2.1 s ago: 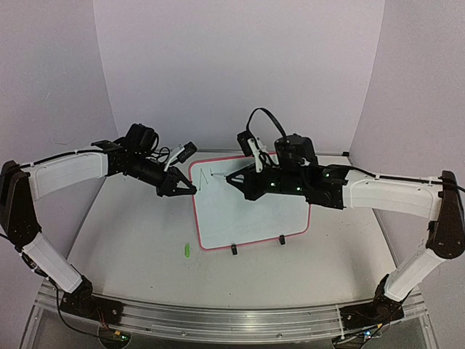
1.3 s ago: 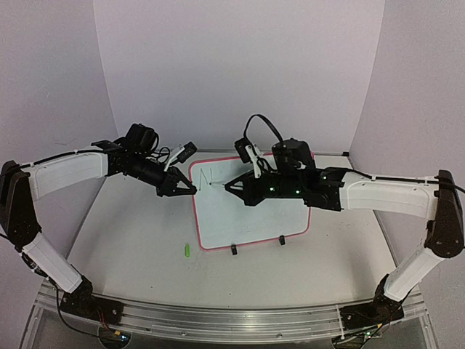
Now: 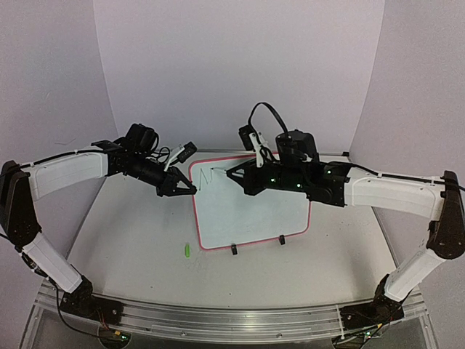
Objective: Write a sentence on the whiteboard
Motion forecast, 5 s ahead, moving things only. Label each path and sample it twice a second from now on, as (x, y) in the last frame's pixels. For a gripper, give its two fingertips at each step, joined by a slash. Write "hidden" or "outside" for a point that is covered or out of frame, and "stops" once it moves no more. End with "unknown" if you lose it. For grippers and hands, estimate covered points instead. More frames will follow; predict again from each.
white marker pen: (226, 172) (231, 183) (236, 186) (239, 179) (240, 181) (239, 182) (236, 181) (238, 183) (240, 181) stops
right gripper: (227, 174)/(227, 171) (232, 186)/(232, 182) (237, 189)/(237, 185) (240, 182)/(240, 177) (240, 184)/(240, 180) (239, 184)/(239, 181) (236, 184)/(236, 180) (238, 186)/(238, 181) (240, 183)/(240, 179) stops

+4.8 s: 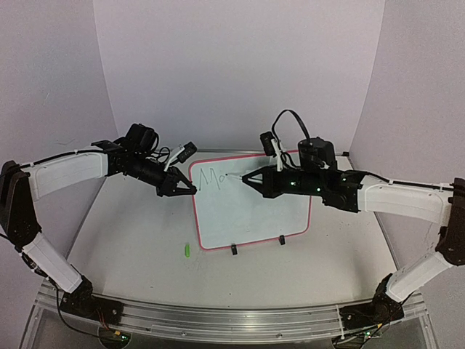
white marker pen: (242, 178) (243, 182) (245, 185) (248, 180) (251, 173) (252, 176) (252, 180) (254, 179) (253, 178) (251, 180) (251, 184)
right gripper: (243, 181)/(243, 177) (244, 185)/(244, 181) (245, 187)/(245, 184) (248, 182)/(248, 178) (251, 176)/(251, 172) (252, 179)/(252, 175) (252, 183)/(252, 179) (254, 182)/(254, 178) (253, 181)/(253, 177) (250, 183)/(250, 179) (251, 187)/(251, 184)

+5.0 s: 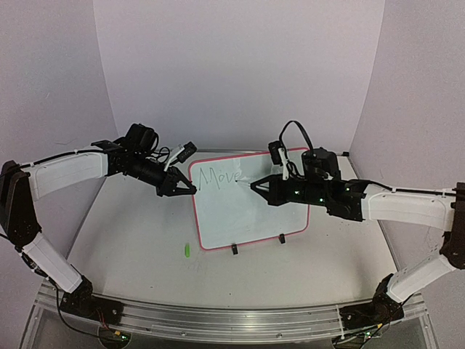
white marker pen: (251, 185) (255, 183) (258, 181) (268, 177) (266, 181) (266, 177) (267, 177) (268, 177) (269, 177) stops
right gripper: (251, 188)/(251, 184) (255, 186)/(255, 182) (258, 184)/(258, 180) (268, 180)/(268, 176) (266, 184)/(266, 180) (266, 180)/(266, 175) (267, 180)/(267, 175) (267, 180)/(268, 176) (268, 180)/(269, 176) stops

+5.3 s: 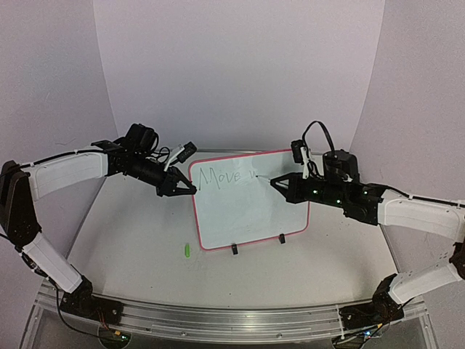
white marker pen: (271, 181) (273, 175) (277, 171) (278, 174) (277, 180) (277, 183) (278, 178) (277, 176) (277, 175) (279, 175) (280, 176)
right gripper: (270, 184)/(271, 180) (272, 178)/(272, 174) (277, 173)/(277, 169) (277, 177)/(277, 173) (276, 183)/(276, 179) (276, 185)/(277, 181) (277, 180)/(277, 177) stops

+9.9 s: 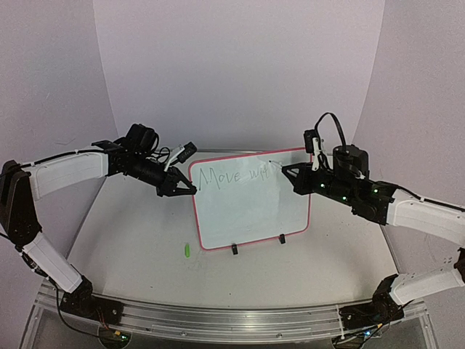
white marker pen: (283, 169) (283, 178) (284, 177) (286, 173) (288, 175) (290, 180) (291, 179) (286, 177) stops
right gripper: (282, 171)/(283, 167) (283, 181)/(283, 178) (284, 180)/(284, 175) (285, 176)/(286, 172) (287, 177)/(287, 174) (289, 183)/(289, 179) (290, 182)/(290, 178) (285, 179)/(285, 175) stops

